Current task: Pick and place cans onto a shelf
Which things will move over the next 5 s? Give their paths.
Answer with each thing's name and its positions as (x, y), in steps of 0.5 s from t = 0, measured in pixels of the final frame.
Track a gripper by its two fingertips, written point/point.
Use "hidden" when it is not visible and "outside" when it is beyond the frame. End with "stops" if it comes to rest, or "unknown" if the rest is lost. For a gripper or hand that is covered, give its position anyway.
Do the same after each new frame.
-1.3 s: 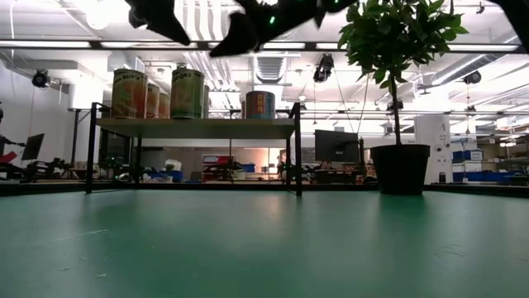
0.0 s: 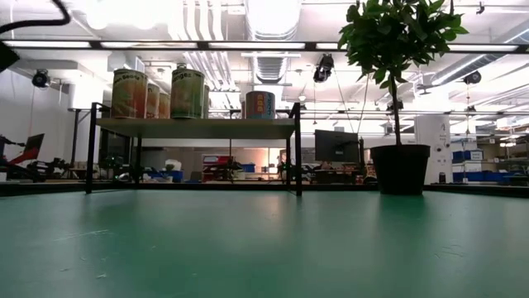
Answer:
short yellow can: hidden hidden hidden (5, 195) (4, 195) (4, 195) (30, 163) (97, 85) (175, 33) (216, 60) (227, 84)
robot's left gripper: outside outside outside outside outside outside outside (32, 104)/(53, 99) (172, 32)/(181, 15) (214, 59)/(222, 57) (222, 77)/(232, 78)
robot's right gripper: outside outside outside outside outside outside outside outside (290, 7)/(290, 7) outside outside

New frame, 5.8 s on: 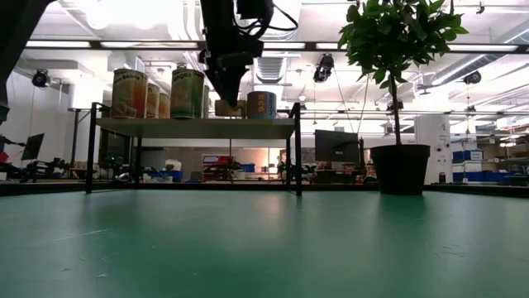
robot's left gripper: (224, 100)/(233, 104) (222, 101)/(230, 106) (221, 102)/(229, 107) (227, 90)/(236, 94) (228, 101)/(231, 104) (231, 105)/(231, 105) (227, 112)/(227, 112) (225, 111)/(225, 111) (224, 109)/(224, 109) (227, 104)/(227, 104) (240, 95)/(240, 95)

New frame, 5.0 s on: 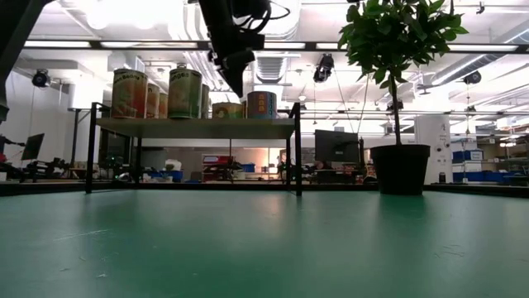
robot's left gripper: (240, 95)/(240, 95) (239, 105)/(239, 105) (244, 106)/(244, 106) (245, 102)/(245, 102) (249, 100)/(249, 100) (243, 101)/(243, 102) (244, 102)/(244, 102) (245, 101)/(245, 101) (246, 101)/(246, 101) (264, 62)/(264, 62) outside

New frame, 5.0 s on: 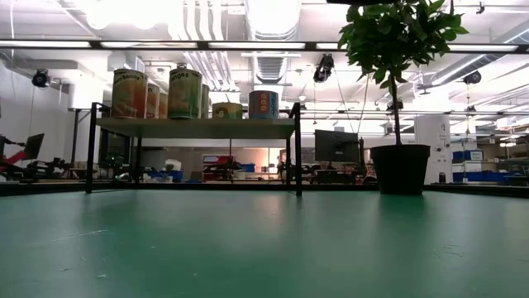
robot's left gripper: outside outside outside outside (117, 37)/(117, 37) (120, 62)/(120, 62) (124, 69)/(124, 69) stops
robot's right gripper: outside outside (365, 14)/(365, 14) (396, 36)/(396, 36) (420, 48)/(420, 48) (424, 90)/(424, 90) (424, 103)/(424, 103) stops

